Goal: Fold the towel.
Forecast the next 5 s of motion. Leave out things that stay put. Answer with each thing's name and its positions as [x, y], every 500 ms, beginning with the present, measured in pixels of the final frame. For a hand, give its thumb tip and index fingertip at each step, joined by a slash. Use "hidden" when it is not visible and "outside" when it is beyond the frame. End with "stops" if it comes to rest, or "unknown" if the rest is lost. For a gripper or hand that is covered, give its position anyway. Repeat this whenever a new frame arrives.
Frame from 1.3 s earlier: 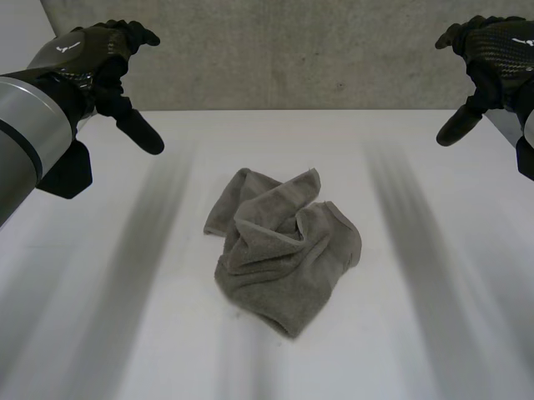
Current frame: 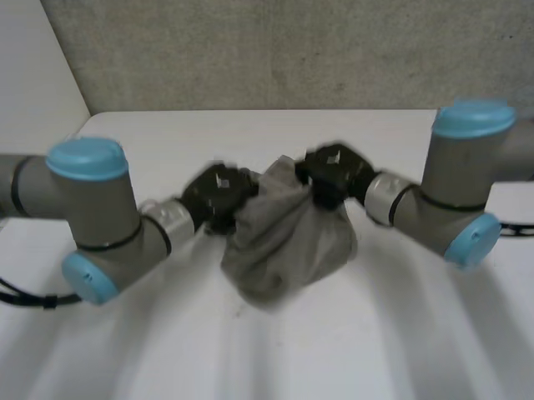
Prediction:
gray towel: [282, 229] [276, 231] [271, 232] [275, 236] [280, 237] [278, 232] [276, 229] [273, 225] [250, 150] [256, 77] [260, 97]
left robot hand: [229, 228]/[255, 190] [210, 257]/[233, 200] [191, 286]/[212, 209] [168, 278]/[200, 209] [155, 256]/[189, 207] [139, 246]/[169, 207] [118, 241]/[143, 208] [107, 214]/[128, 184] [27, 76]/[35, 25] outside outside
right robot hand: [324, 203]/[300, 177] [356, 240]/[325, 208] [388, 277]/[351, 240] [402, 300]/[362, 259] [405, 305]/[366, 263] [415, 298]/[380, 250] [423, 280]/[393, 237] [428, 238]/[402, 207] [480, 79]/[459, 48] outside outside

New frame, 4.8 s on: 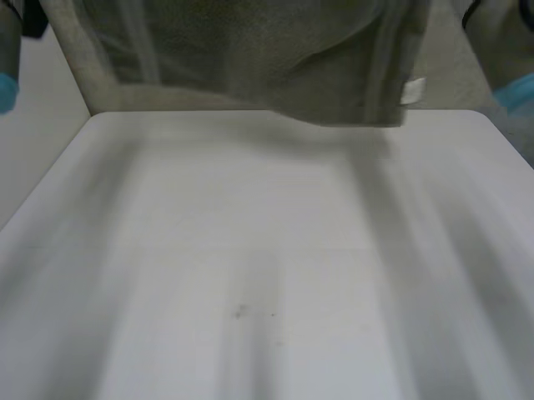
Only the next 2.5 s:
gray towel: [259, 33] [261, 192] [256, 198] [253, 196] [257, 201] [300, 253]
left robot hand: outside [117, 214]/[121, 196] [98, 201]/[103, 187] [89, 200]/[95, 186] [84, 214]/[89, 198] [78, 252]/[83, 224]
right robot hand: outside [367, 248]/[333, 218] [399, 271]/[370, 205] [396, 240]/[385, 204] [444, 196]/[427, 179] [486, 228]/[451, 204]

